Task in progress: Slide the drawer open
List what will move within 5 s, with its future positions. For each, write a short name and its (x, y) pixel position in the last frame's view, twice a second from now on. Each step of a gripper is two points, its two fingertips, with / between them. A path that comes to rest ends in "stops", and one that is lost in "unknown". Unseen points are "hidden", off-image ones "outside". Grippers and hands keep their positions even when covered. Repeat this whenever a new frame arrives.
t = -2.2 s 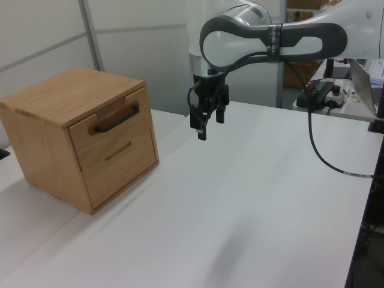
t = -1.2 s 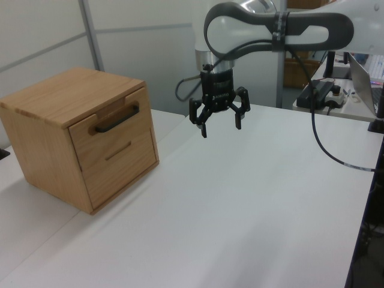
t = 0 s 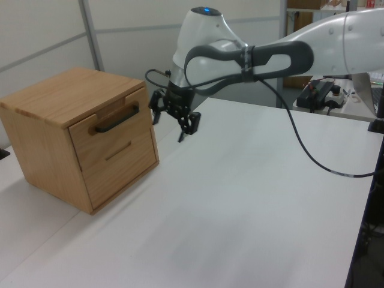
wooden drawer with black handle: (85, 118) (85, 118) (85, 118) (85, 118) (85, 118) (86, 118) (91, 120) (100, 124) (109, 127) (119, 131) (130, 135)
gripper: (181, 141)/(157, 125) (152, 129)/(133, 106) (139, 130)/(124, 106) (129, 122)/(120, 106) (124, 121)/(122, 117) (124, 122)/(122, 117) (131, 124)/(128, 119) (142, 127)/(139, 123) (153, 131)/(149, 127) (163, 134)/(159, 130) (177, 142)/(172, 139)

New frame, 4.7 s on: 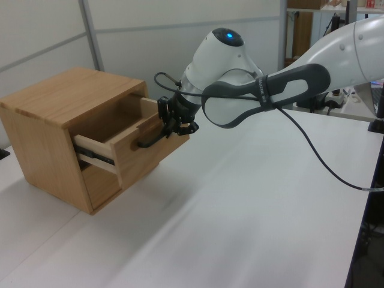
wooden drawer with black handle: (122, 132) (134, 136) (141, 139) stops
gripper: (168, 136)/(164, 132) (182, 143)/(177, 140) (195, 139)/(190, 136) (206, 133)/(203, 132) (230, 138)/(208, 136) (239, 133)/(206, 140) (236, 130)/(208, 142) (235, 129)/(212, 145) (234, 132)/(212, 148) (231, 137)/(210, 150) (231, 137)/(210, 150)

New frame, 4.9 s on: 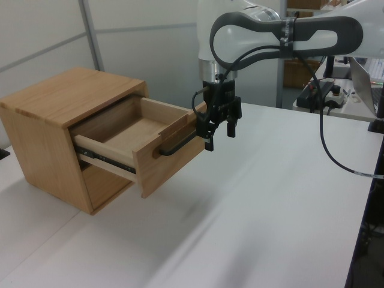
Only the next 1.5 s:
gripper: (231, 137)/(210, 150) (230, 137)/(210, 149) (235, 127)/(215, 139) (234, 129)/(215, 140)

